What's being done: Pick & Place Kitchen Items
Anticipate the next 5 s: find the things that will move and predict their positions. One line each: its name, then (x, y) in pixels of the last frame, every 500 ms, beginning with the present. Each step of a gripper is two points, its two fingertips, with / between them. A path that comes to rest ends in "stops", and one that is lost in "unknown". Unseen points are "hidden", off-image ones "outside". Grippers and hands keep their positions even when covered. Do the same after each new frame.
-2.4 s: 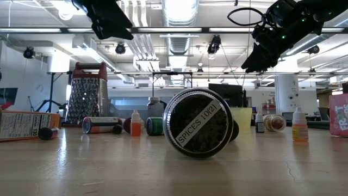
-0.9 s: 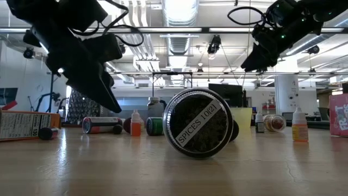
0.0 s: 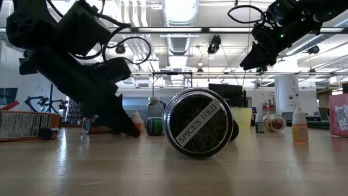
small orange dropper bottle with white cap: (135, 124) (136, 124) (136, 124) (136, 124) (136, 119) (138, 98) (149, 76) (164, 66) (169, 57) (171, 49) (177, 36)
robot's left gripper: (135, 133)/(139, 135) (135, 132)/(139, 135) (135, 134)/(137, 136) (135, 135)/(136, 136) (134, 135)/(136, 137) (142, 101)/(142, 99) (152, 87)/(152, 84) (168, 71)/(170, 69) (169, 67)/(171, 65) (173, 56)/(174, 53) (178, 48)/(179, 46)
robot's right gripper: (240, 66)/(243, 69) (240, 66)/(243, 69) (240, 66)/(243, 70) (240, 66)/(243, 69) (240, 66)/(243, 69) (239, 64)/(242, 68) (236, 57)/(236, 62) (233, 50)/(233, 57) (229, 35)/(227, 45) (227, 11)/(225, 22) (216, 11)/(213, 23)

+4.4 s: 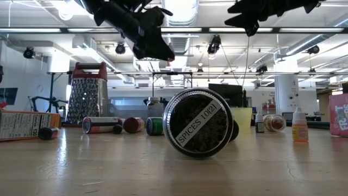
small orange dropper bottle with white cap: (171, 52) (174, 36) (187, 35) (200, 35) (212, 34) (213, 34) (214, 34) (214, 34) (213, 34) (218, 40) (222, 46)
robot's left gripper: (172, 59)/(174, 56) (176, 45)/(177, 42) (193, 54)/(194, 51) (208, 40)/(209, 37) (213, 42)/(214, 39) (214, 40)/(215, 37) (214, 41)/(215, 37) (214, 41)/(215, 37) (208, 46)/(211, 39) (176, 48)/(179, 43) (158, 39)/(162, 33)
robot's right gripper: (228, 13)/(225, 23) (218, 11)/(216, 23) (211, 17)/(209, 26) (212, 26)/(210, 35) (211, 27)/(209, 35) (210, 28)/(209, 33) (210, 29)/(209, 31) (210, 29)/(209, 31) (210, 29)/(209, 31) (220, 32)/(220, 33) (220, 44)/(221, 45)

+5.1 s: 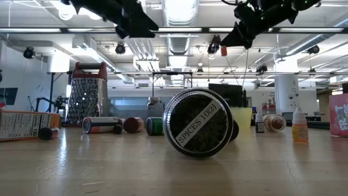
robot's left gripper: (154, 35)/(157, 29) (139, 26)/(142, 17) (137, 27)/(140, 18) stops
robot's right gripper: (220, 45)/(220, 46) (209, 62)/(210, 63) (201, 82)/(202, 82) (200, 92)/(202, 93) (201, 99)/(202, 100) (200, 106)/(201, 106) (198, 109)/(199, 109) stops

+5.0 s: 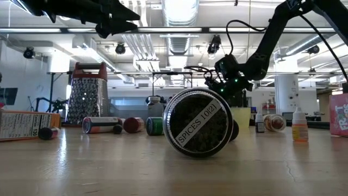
robot's right gripper: (197, 111)/(200, 111) (200, 80)/(202, 80) (224, 37)/(225, 37) (242, 12)/(242, 14) (239, 7)/(239, 9) (231, 9)/(231, 12) (233, 34)/(235, 36) (254, 40)/(259, 43) (262, 47)/(272, 51) (289, 61)/(299, 63) (323, 70)/(338, 72)

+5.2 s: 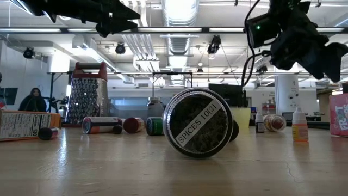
pink snack box: (344, 115) (344, 115) (344, 115) (344, 115) (343, 114) (343, 113) (330, 96) (308, 69) (250, 49) (206, 56) (188, 71)
robot's right gripper: (323, 78)/(339, 80) (324, 92)/(342, 95) (332, 101)/(347, 104) (341, 107)/outside (344, 106)/outside (345, 105)/outside (340, 98)/outside (289, 60)/(296, 69) (240, 31)/(243, 41) (204, 41)/(206, 47) (187, 61)/(188, 64)

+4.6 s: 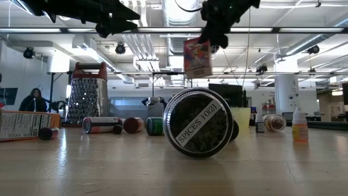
pink snack box: (197, 58) (185, 75) (179, 87) (181, 92) (183, 99) (184, 104) (184, 106) (183, 109) stops
robot's left gripper: (138, 27)/(141, 18) (137, 27)/(140, 19) (137, 30)/(140, 21) (137, 30)/(140, 22) (137, 30)/(140, 22) (137, 30)/(140, 22) (137, 31)/(140, 23) (137, 31)/(140, 23) stops
robot's right gripper: (199, 43)/(200, 49) (184, 65)/(186, 68) (181, 75)/(182, 75) (185, 80)/(185, 79) (185, 89)/(185, 88) (186, 92)/(186, 91) (187, 95)/(187, 93) (186, 93)/(185, 90) (185, 76)/(186, 75) (192, 54)/(192, 54) (207, 49)/(207, 49)

